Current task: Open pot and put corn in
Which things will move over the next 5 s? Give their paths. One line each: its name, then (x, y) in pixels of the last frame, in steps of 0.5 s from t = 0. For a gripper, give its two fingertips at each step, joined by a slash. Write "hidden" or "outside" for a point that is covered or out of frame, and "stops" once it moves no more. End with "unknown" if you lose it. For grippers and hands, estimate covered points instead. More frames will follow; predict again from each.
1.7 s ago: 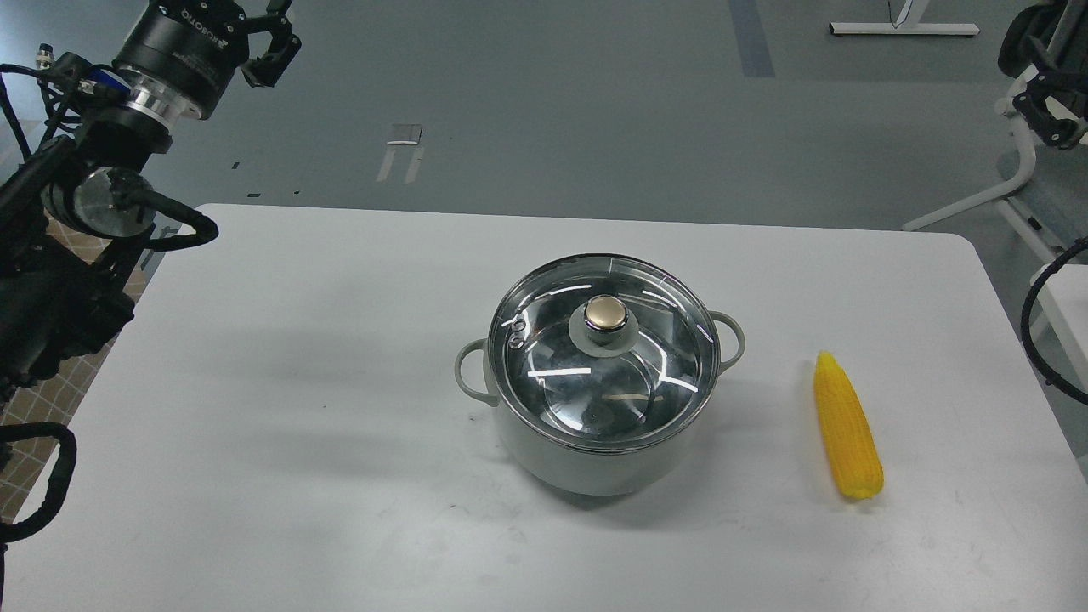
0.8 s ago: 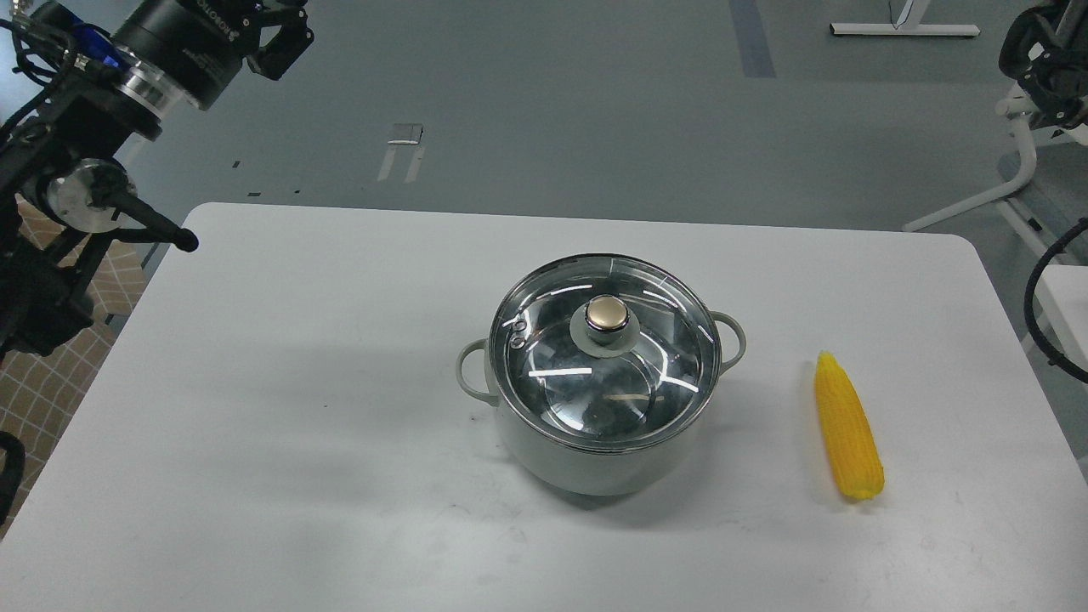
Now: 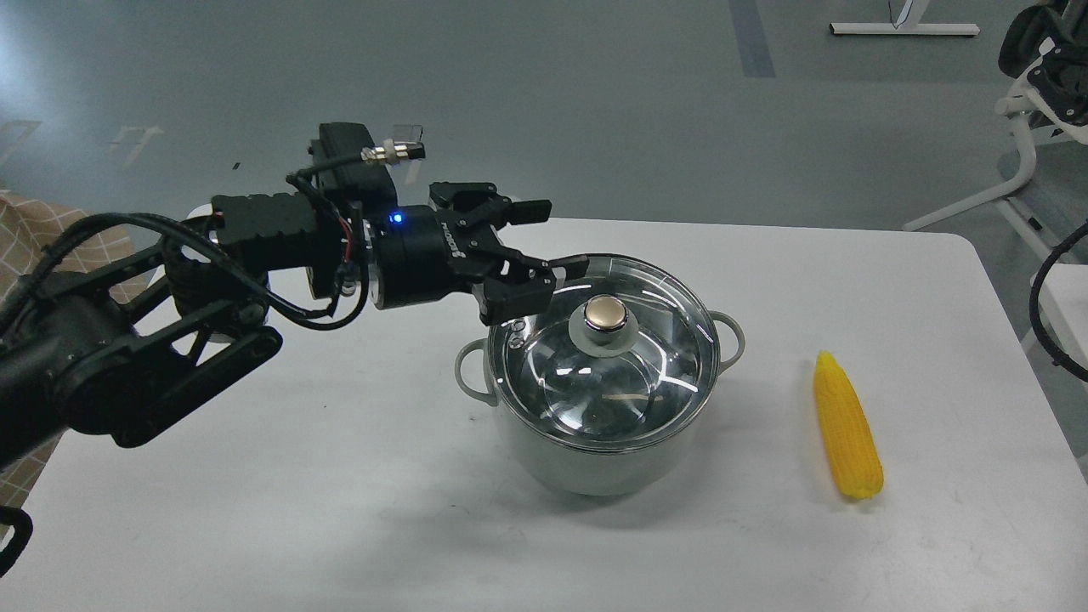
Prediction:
glass pot lid with brass knob: (604, 347) (604, 347) (605, 348) (605, 348) (606, 348) (607, 348) (612, 343) (617, 338) (514, 275) (301, 253) (283, 330)
robot's left gripper: (585, 255)/(550, 207) (639, 331)/(609, 279) (636, 322)/(618, 293) (636, 324)/(618, 295) (634, 333)/(614, 303) (640, 339)/(615, 301) (639, 327)/(623, 303) (645, 316)/(629, 291) (541, 194)/(523, 176) (317, 215)/(296, 204) (297, 295)/(275, 288)
robot's right gripper: outside/(1057, 2) outside/(1063, 1) outside/(1060, 0) outside/(1057, 1) outside/(1055, 1) outside/(1054, 1) outside outside outside outside/(1063, 7) outside/(1067, 23)

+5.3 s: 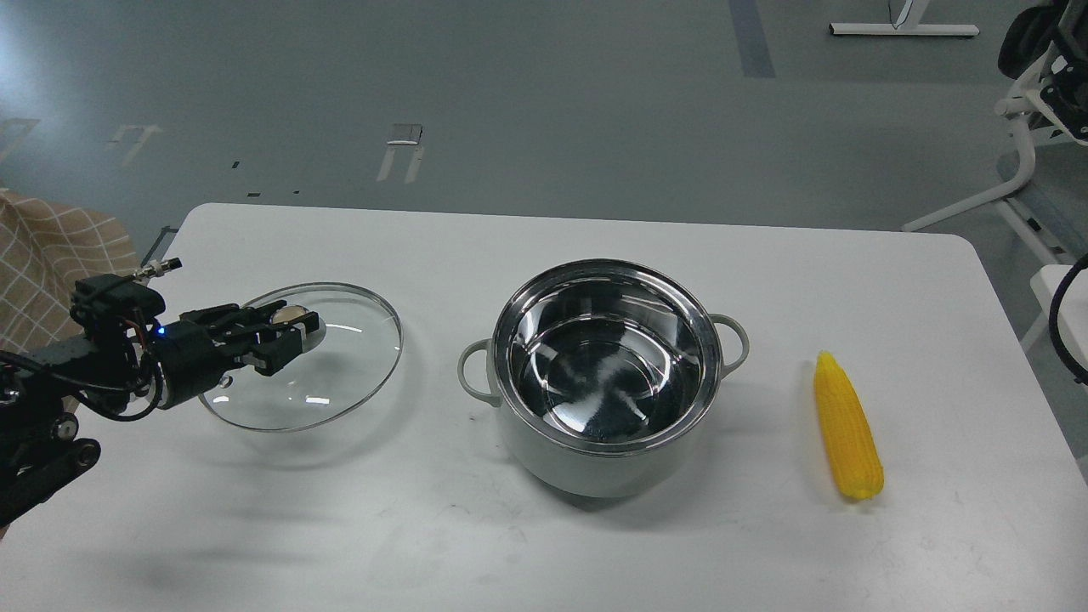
glass pot lid with brass knob: (301, 354) (304, 371) stops
yellow corn cob: (848, 427) (848, 427) (848, 427) (848, 427) (848, 427) (848, 427) (848, 407) (773, 249) (612, 329) (600, 364) (600, 376)
robot's left gripper: (317, 318)/(294, 310) (320, 338)/(282, 327) (318, 312)/(272, 302) outside outside outside outside outside outside stops
robot's right gripper: outside/(1068, 22) outside/(1067, 44) outside/(1086, 59) (1074, 87)/(1077, 158) (886, 318)/(955, 322) (815, 401)/(859, 399) (843, 406)/(843, 406) (807, 209)/(807, 209) (586, 313)/(604, 310) (567, 317)/(620, 307) (592, 218)/(653, 220)

